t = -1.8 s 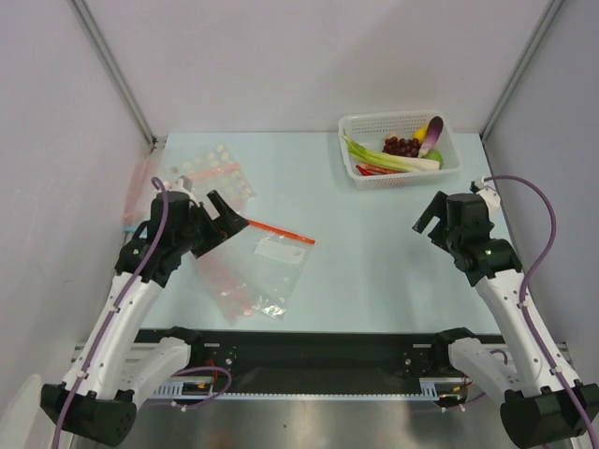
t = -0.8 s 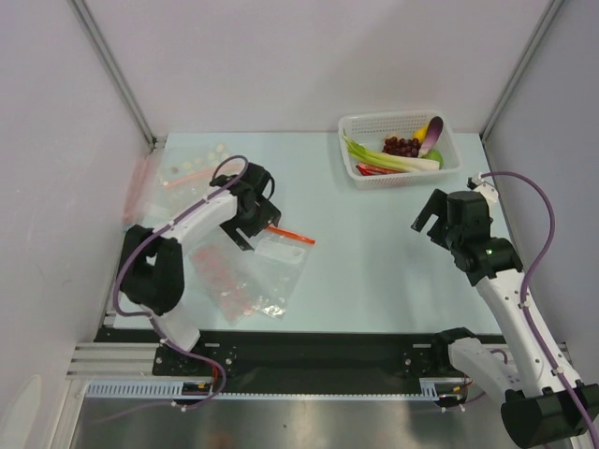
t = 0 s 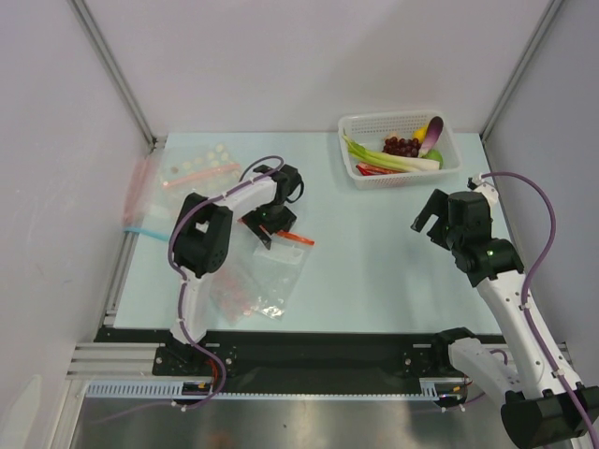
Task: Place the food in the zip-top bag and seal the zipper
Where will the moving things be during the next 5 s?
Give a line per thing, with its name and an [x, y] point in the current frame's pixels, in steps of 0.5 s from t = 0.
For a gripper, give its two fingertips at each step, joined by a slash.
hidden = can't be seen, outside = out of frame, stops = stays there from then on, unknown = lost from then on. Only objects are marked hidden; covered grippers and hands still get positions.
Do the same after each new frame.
clear zip-top bag with orange zipper: [264, 265] [256, 266] [285, 245] [309, 233] [319, 224] [328, 216] [343, 214] [351, 215] [353, 215] [349, 215] [342, 217]
robot's left gripper: [268, 248]/[284, 234] [272, 240]/[272, 240] [311, 214]/[311, 214] [335, 222]/[335, 222] [337, 222]/[337, 222] [341, 212]/[341, 212] [334, 215]/[334, 215] [332, 211]/[340, 214] [335, 209]/[347, 213] [332, 200]/[332, 200] [310, 201]/[310, 201]
robot's right gripper: [418, 219]/[449, 235] [415, 220]/[446, 235] [366, 222]/[386, 226] [345, 220]/[359, 220] [341, 224]/[349, 224] [344, 218]/[350, 217] [357, 208]/[358, 208] [357, 207]/[357, 207] [355, 207]/[355, 207] [367, 207]/[372, 207] [373, 207]/[389, 211]

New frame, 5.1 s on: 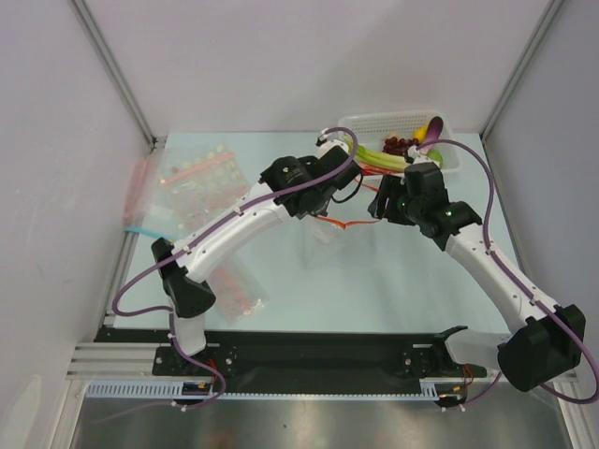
clear zip-top bag with orange zipper: [342, 217] [324, 214] [306, 211] [298, 207] [299, 203] [301, 201] stops
robot's left gripper: [307, 201]/[307, 201] [295, 184]/[295, 184] [297, 201]/[297, 201] [297, 194]/[297, 194] [303, 192]/[303, 192] [310, 188]/[310, 188] stops
robot's right gripper: [370, 208]/[390, 212] [334, 206]/[360, 208] [334, 201]/[358, 203] [370, 176]/[393, 183] [409, 139]/[432, 152] [413, 138]/[434, 151] [430, 142]/[436, 145] [430, 131]/[442, 139] [424, 138]/[443, 149] [429, 139]/[439, 145] [423, 130]/[434, 137]

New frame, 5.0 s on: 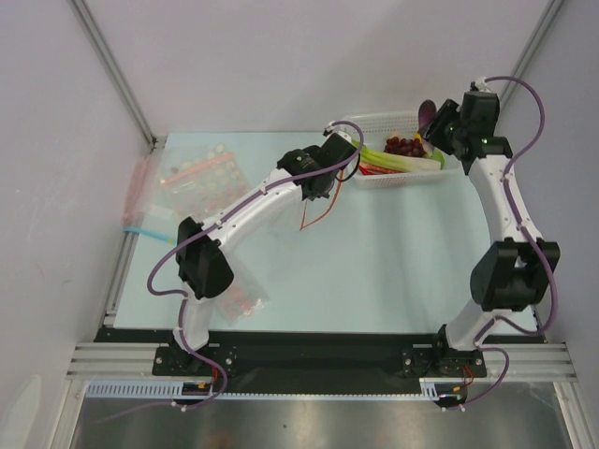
clear zip-top bag with orange zipper: [302, 199] [302, 199] [310, 203] [320, 206] [328, 210] [330, 211] [333, 213] [338, 213] [344, 218] stops
purple eggplant: [428, 124] [376, 180] [365, 193] [359, 199] [354, 203] [358, 204] [363, 205] [363, 204] [353, 206] [331, 233] [332, 229]
robot's left gripper: [310, 185]/[310, 185] [311, 186]/[311, 186] [315, 190]/[315, 190] [330, 200]/[330, 200] [343, 209]/[343, 209] [342, 205]/[342, 205] [342, 206]/[342, 206] [346, 207]/[346, 207] [353, 206]/[353, 206] [349, 203]/[349, 203] [345, 202]/[345, 202]
robot's right gripper: [421, 132]/[432, 139] [371, 189]/[382, 192] [352, 210]/[362, 213] [349, 212]/[359, 217] [350, 211]/[360, 218] [362, 213]/[372, 221] [360, 209]/[368, 218] [362, 208]/[370, 218] [357, 203]/[368, 217] [361, 202]/[376, 215] [372, 197]/[390, 204]

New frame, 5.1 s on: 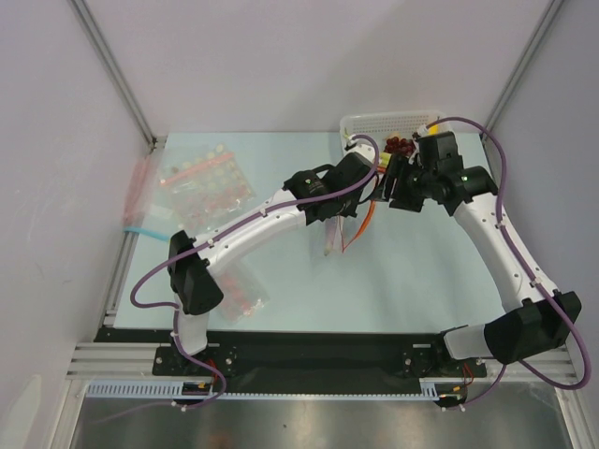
clear zip-top bag with orange zipper: [344, 213] [345, 213] [346, 212] [338, 210] [329, 208] [308, 206] [302, 205] stops
purple eggplant: [332, 228] [334, 230] [337, 231] [331, 230] [323, 227] [296, 223] [285, 222] [292, 220] stops
celery stalk: [392, 160] [392, 160] [392, 160] [392, 160] [392, 160] [392, 160] [392, 160] [392, 160] [392, 163] [394, 170] [398, 179]
white plastic basket: [401, 150] [401, 150] [401, 150] [401, 150] [401, 150] [401, 150] [401, 150] [401, 150] [401, 152] [404, 159] [407, 168]
robot's left gripper: [346, 202]/[346, 202] [348, 205]/[348, 205] [348, 206]/[348, 206] [345, 205]/[345, 205] [335, 191]/[335, 191] [293, 193]/[293, 193] [299, 193]/[299, 193] stops
robot's right gripper: [372, 197]/[390, 204] [370, 186]/[386, 190] [380, 189]/[382, 190] [378, 188]/[387, 192] [359, 196]/[368, 198] [326, 193]/[341, 197] [338, 180]/[360, 188] [384, 150]/[403, 161] [392, 149]/[409, 157] [403, 178]/[420, 185] [399, 171]/[423, 176]

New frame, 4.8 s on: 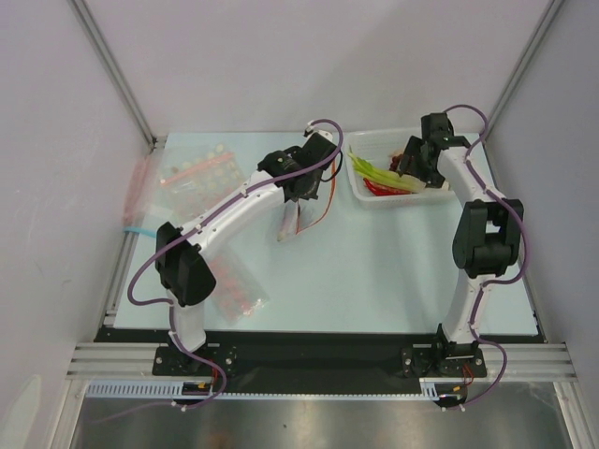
clear zip-top bag with orange zipper: [303, 202] [303, 202] [302, 202] [301, 202] [302, 202] [308, 198] [312, 200] [325, 205] [331, 202] [335, 198] [336, 196]
purple eggplant: [289, 220] [290, 220] [290, 221] [288, 222] [292, 223] [304, 219] [306, 224] [321, 230] [326, 224] [326, 220] [324, 219]
celery stalk: [398, 179] [398, 179] [396, 180] [396, 181] [402, 160] [405, 128] [382, 101] [389, 91] [377, 105] [365, 131] [343, 162]
robot's left gripper: [301, 189]/[301, 189] [301, 188]/[301, 188] [300, 190]/[300, 190] [299, 191]/[299, 191] [298, 192]/[298, 192] [302, 185]/[302, 185] [311, 189]/[311, 189] [323, 194]/[323, 194] [330, 188]/[330, 188] [329, 180]/[329, 180] [331, 178]/[331, 178]
robot's right gripper: [403, 175]/[427, 185] [393, 165]/[416, 165] [379, 183]/[399, 174] [385, 182]/[388, 180] [397, 158]/[401, 157] [404, 123]/[408, 123] [380, 108]/[382, 107] [384, 95]/[385, 94] [371, 106]/[371, 105] [359, 128]/[360, 127] [338, 165]/[344, 153]

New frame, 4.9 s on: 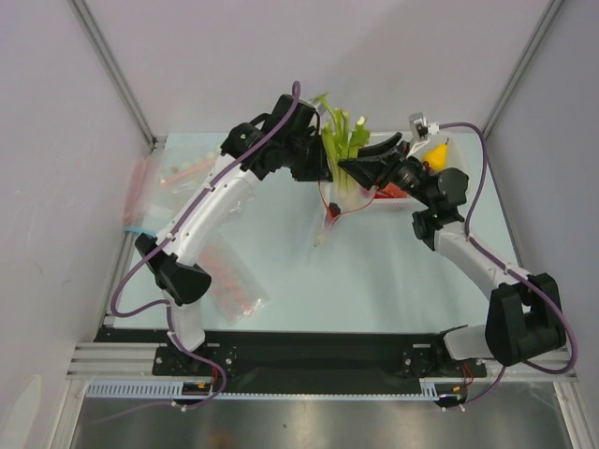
clear zip-top bag with orange zipper: [340, 196] [312, 194] [314, 199] [318, 204] [321, 207] [327, 209] [337, 217] [345, 219] [352, 216] [350, 211] [355, 211]
purple eggplant: [328, 222] [294, 203] [294, 204] [297, 209] [301, 214] [306, 216] [316, 230] [321, 232] [328, 228] [323, 211] [326, 211]
celery stalk: [343, 154] [337, 211] [344, 227] [352, 238] [357, 239] [362, 238] [372, 225] [375, 215] [367, 219] [358, 225] [365, 228]
robot's left gripper: [331, 179]/[331, 179] [329, 177]/[329, 177] [327, 178]/[327, 178] [328, 191]/[328, 191] [332, 189]/[332, 189] [336, 191]/[336, 191] [344, 205]/[344, 205] [350, 206]/[350, 206] [359, 208]/[359, 208] [363, 208]/[363, 208] [366, 205]/[366, 205]
robot's right gripper: [339, 160]/[343, 152] [344, 180]/[356, 164] [363, 175]/[377, 175] [349, 201]/[369, 212] [342, 235]/[363, 248] [351, 249]/[354, 252] [360, 236]/[364, 238] [364, 214]/[367, 216] [352, 219]/[356, 220] [347, 224]/[351, 226] [350, 218]/[366, 227]

